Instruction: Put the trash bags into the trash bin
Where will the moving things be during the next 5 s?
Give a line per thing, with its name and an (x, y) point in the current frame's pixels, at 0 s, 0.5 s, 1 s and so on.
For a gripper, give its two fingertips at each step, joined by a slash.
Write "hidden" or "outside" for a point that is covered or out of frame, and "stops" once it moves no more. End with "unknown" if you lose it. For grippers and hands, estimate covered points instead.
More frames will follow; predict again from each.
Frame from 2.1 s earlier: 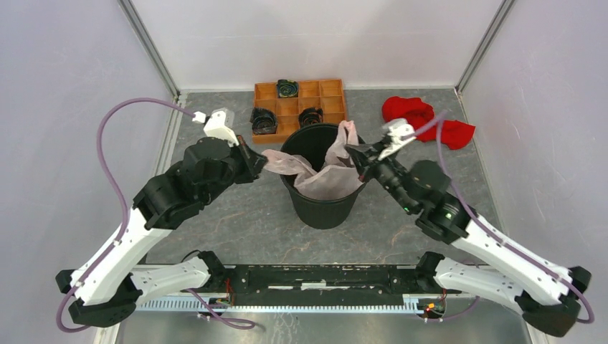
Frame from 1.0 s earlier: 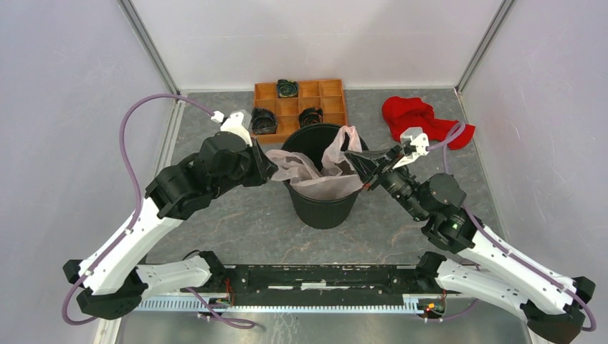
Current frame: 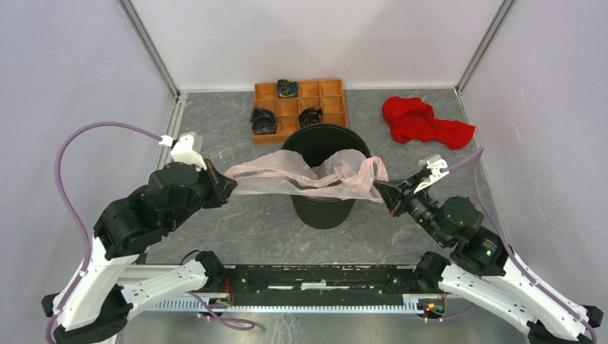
pink translucent trash bag: (313, 178) (320, 179) (323, 180) (322, 180) (321, 180) (320, 180) (321, 180) (320, 177) (321, 177) (321, 174) (321, 163)
robot's left gripper: (236, 182)/(236, 182) (252, 194)/(252, 194) (259, 184)/(262, 184) (257, 186)/(260, 186) (255, 186)/(258, 186) (255, 185)/(255, 185) (251, 187)/(251, 187) (233, 174)/(261, 177) (244, 167)/(273, 175) (254, 171)/(266, 174) (258, 156)/(262, 157)
robot's right gripper: (374, 180)/(375, 180) (376, 189)/(380, 188) (372, 193)/(393, 182) (369, 195)/(389, 168) (342, 175)/(361, 144) (340, 180)/(357, 155) (351, 164)/(351, 163) (361, 151)/(361, 151) (360, 151)/(360, 151) (368, 141)/(368, 141) (380, 120)/(380, 120)

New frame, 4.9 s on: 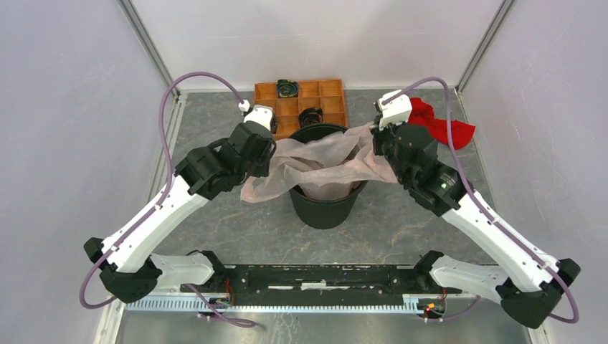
pink translucent trash bag: (321, 164) (322, 154) (323, 156) (325, 157) (326, 157) (327, 157) (328, 156) (328, 157) (321, 168) (323, 177) (321, 176)
robot's left gripper: (257, 159)/(265, 160) (260, 137)/(262, 137) (269, 136)/(269, 136) (246, 147)/(266, 148) (225, 153)/(255, 146) (223, 149)/(245, 134) (247, 154)/(264, 142) (260, 149)/(262, 147) (238, 168)/(238, 168) (236, 196)/(236, 196) (234, 199)/(234, 199)
robot's right gripper: (377, 123)/(377, 123) (377, 116)/(377, 116) (373, 118)/(373, 118) (373, 135)/(391, 130) (374, 142)/(404, 136) (364, 145)/(392, 140) (374, 159)/(401, 152) (380, 170)/(399, 165) (395, 169)/(400, 168) (407, 173)/(414, 172) (395, 167)/(426, 162)

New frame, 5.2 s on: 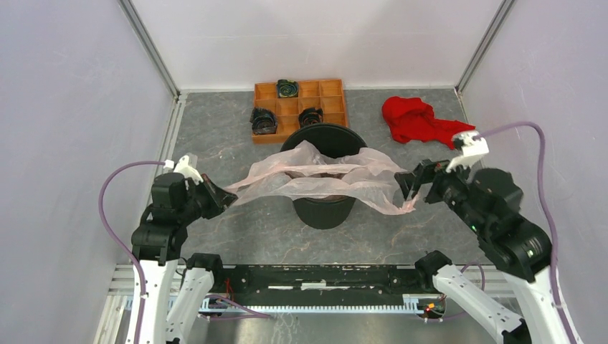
robot's left gripper: (236, 196)/(236, 196) (242, 193)/(242, 193) (243, 192)/(243, 192) (243, 189)/(243, 189) (237, 195)/(237, 195) (240, 201)/(240, 201) (219, 197)/(242, 187) (198, 188)/(223, 179) (196, 205)/(222, 195) (207, 185)/(230, 190) (241, 166)/(263, 175)
robot's right gripper: (397, 172)/(427, 167) (367, 164)/(392, 157) (388, 172)/(416, 162) (374, 197)/(392, 190) (390, 194)/(390, 194) (388, 201)/(388, 201) (381, 199)/(401, 190) (386, 185)/(412, 169) (375, 183)/(389, 172) (382, 171)/(383, 170) (383, 158)/(383, 158)

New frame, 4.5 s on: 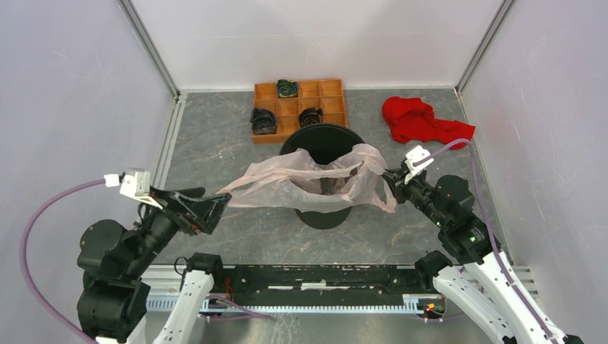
pink translucent trash bag: (313, 181) (315, 181) (317, 180) (317, 176) (318, 174) (320, 166) (321, 161) (322, 162) (322, 166) stops
robot's left gripper: (206, 186)/(230, 191) (240, 166)/(263, 175) (254, 161)/(275, 173) (258, 145)/(279, 152) (274, 141)/(274, 141) (265, 125)/(265, 125) (272, 123)/(272, 123) (282, 128)/(282, 128) (271, 154)/(274, 153) (243, 163)/(262, 159) (273, 205)/(275, 204)
robot's right gripper: (381, 172)/(383, 170) (383, 158)/(383, 158) (378, 154)/(378, 154) (382, 149)/(382, 149) (383, 146)/(383, 146) (381, 134)/(381, 134) (376, 132)/(377, 132) (373, 153)/(374, 153) (371, 154)/(379, 151) (380, 163)/(403, 156) (368, 202)/(377, 200)

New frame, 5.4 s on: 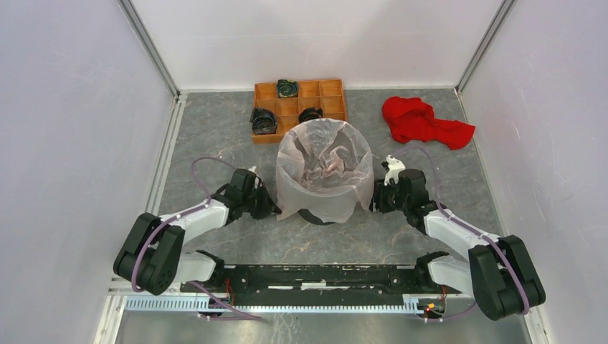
robot's left gripper: (280, 212)/(280, 212) (265, 209)/(272, 206) (255, 205)/(269, 199) (233, 179)/(255, 169) (231, 181)/(254, 171) (233, 184)/(256, 174) (234, 185)/(257, 175) (233, 186)/(256, 177) (230, 186)/(253, 177) (219, 181)/(243, 171) (213, 181)/(237, 170)
robot's right gripper: (363, 202)/(373, 200) (382, 183)/(407, 181) (385, 116)/(413, 109) (315, 168)/(321, 160) (320, 187)/(321, 186) (314, 191)/(319, 186) (312, 178)/(318, 172) (310, 190)/(316, 185) (306, 194)/(314, 186) (306, 196)/(320, 181) (303, 189)/(321, 170)

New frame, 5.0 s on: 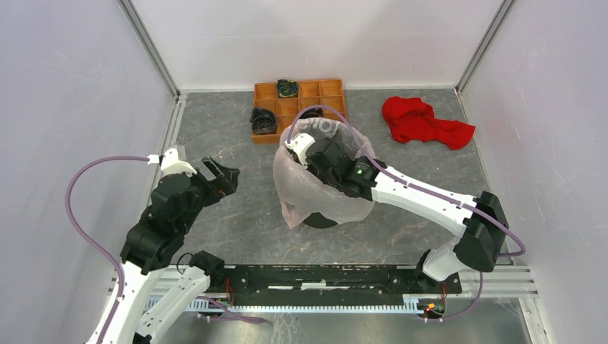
pink translucent trash bag: (322, 171) (321, 171) (321, 172) (319, 173) (318, 173) (318, 174) (309, 180) (294, 185) stops
black trash bin: (321, 173) (321, 173) (320, 174) (319, 174) (317, 174) (317, 174) (309, 179) (295, 184) stops
robot's left gripper: (213, 181)/(237, 170) (216, 180)/(239, 170) (269, 181)/(285, 178) (278, 179)/(288, 176) (267, 186)/(281, 183) (261, 190)/(276, 186) (213, 186)/(233, 176) (199, 182)/(220, 172) (205, 167)/(228, 161) (238, 182)/(257, 178) (221, 165)/(245, 163)
robot's right gripper: (303, 189)/(321, 170) (302, 187)/(319, 169) (300, 186)/(314, 174) (302, 170)/(320, 158) (305, 171)/(320, 160) (295, 175)/(308, 163) (266, 181)/(276, 169) (268, 174)/(285, 154) (314, 161)/(338, 136) (366, 156)/(393, 129) (364, 158)/(391, 131)

